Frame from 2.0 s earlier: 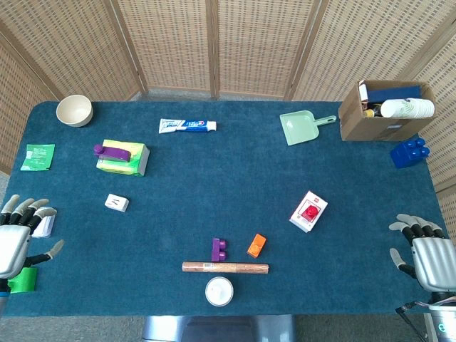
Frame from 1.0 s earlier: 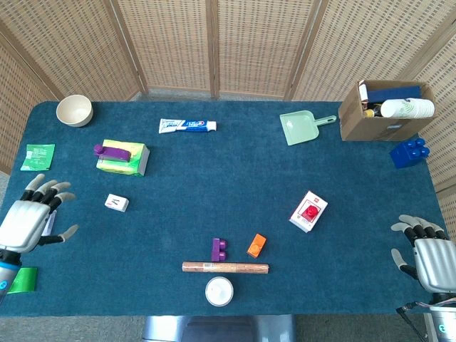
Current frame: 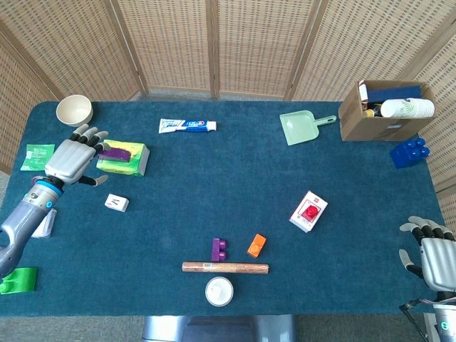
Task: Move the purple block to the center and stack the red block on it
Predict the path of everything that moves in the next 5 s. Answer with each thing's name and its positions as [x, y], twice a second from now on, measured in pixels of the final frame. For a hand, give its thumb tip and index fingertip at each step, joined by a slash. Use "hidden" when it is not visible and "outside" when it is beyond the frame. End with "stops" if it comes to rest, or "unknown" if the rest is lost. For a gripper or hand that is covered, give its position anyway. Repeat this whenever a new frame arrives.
long purple block: [112, 152] [112, 152] [112, 152] [112, 154] [115, 153] [140, 164] [183, 190] [214, 202] [233, 205] [247, 207] [252, 208]
left robot hand: [107, 177]/[110, 148] [111, 170]/[115, 140] [111, 166]/[114, 138] [108, 164]/[113, 143] [109, 163]/[115, 145] [130, 173]/[141, 155] [175, 193]/[187, 180] [207, 204]/[222, 192] [226, 207]/[243, 194] [241, 210]/[260, 197] [243, 208]/[267, 194]
right robot hand: [400, 250]/[400, 228] [401, 249]/[400, 228] [403, 250]/[403, 229] [408, 252]/[409, 230] [408, 253]/[410, 231] [403, 252]/[404, 230] [399, 252]/[400, 231] [408, 256]/[410, 234] [416, 260]/[419, 238] [425, 264]/[428, 242] [427, 262]/[431, 240]

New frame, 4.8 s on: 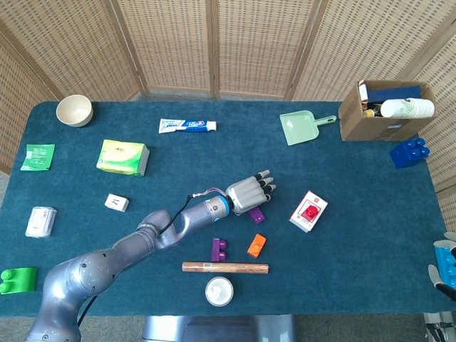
left robot hand: [247, 212]/[268, 199] [239, 203]/[266, 187] [181, 190]/[207, 166] [98, 199]/[111, 169] [66, 216]/[75, 184] [66, 219]/[75, 189] [68, 219]/[76, 189] [67, 219]/[74, 189] [65, 220]/[71, 189] stops
right robot hand: [430, 266]/[434, 244] [424, 257]/[427, 235] [388, 234]/[387, 212] [338, 228]/[336, 205] [303, 225]/[300, 200] [297, 226]/[295, 196] [301, 226]/[299, 198] [307, 225]/[302, 199] [313, 222]/[302, 199] [316, 221]/[303, 201] [319, 224]/[305, 207]

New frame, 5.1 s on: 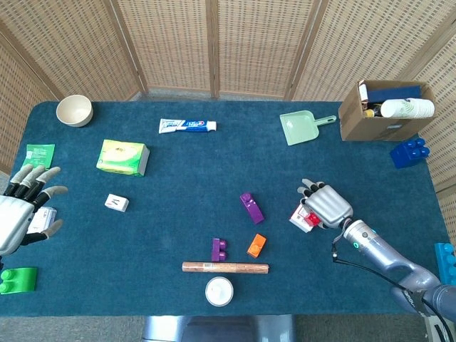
small red block: [312, 219] [310, 216] [303, 209] [283, 207] [266, 204] [255, 197] [253, 196] stops
left robot hand: [62, 221]/[68, 190] [61, 220]/[67, 189] [60, 219]/[65, 189] [57, 223]/[62, 191] [53, 224]/[57, 193] [50, 225]/[53, 195] [48, 226]/[50, 195] [46, 227]/[49, 196] [43, 228]/[45, 197] stops
right robot hand: [319, 224]/[305, 209] [317, 222]/[304, 208] [311, 214]/[297, 201] [292, 213]/[277, 199] [274, 209]/[260, 196] [262, 202]/[250, 190] [260, 201]/[248, 189] stops

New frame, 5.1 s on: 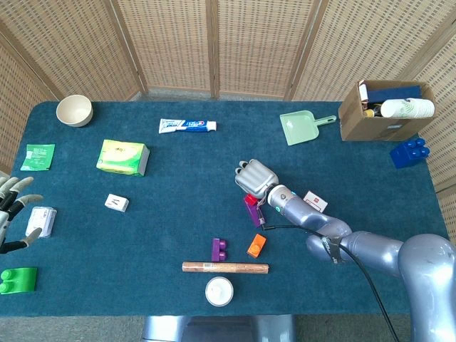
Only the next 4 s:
left robot hand: [41, 229]/[43, 198] [39, 230]/[41, 199] [38, 231]/[39, 199] [39, 230]/[40, 199] [42, 231]/[44, 200] [49, 234]/[53, 202] [60, 242]/[64, 214] [69, 252]/[73, 223] [65, 256]/[68, 227]
right robot hand: [259, 204]/[246, 192] [260, 206]/[248, 193] [260, 208]/[249, 194] [262, 210]/[249, 193] [270, 204]/[256, 185] [286, 188]/[274, 169] [310, 185]/[303, 165] [354, 212]/[351, 194] [379, 233]/[378, 216]

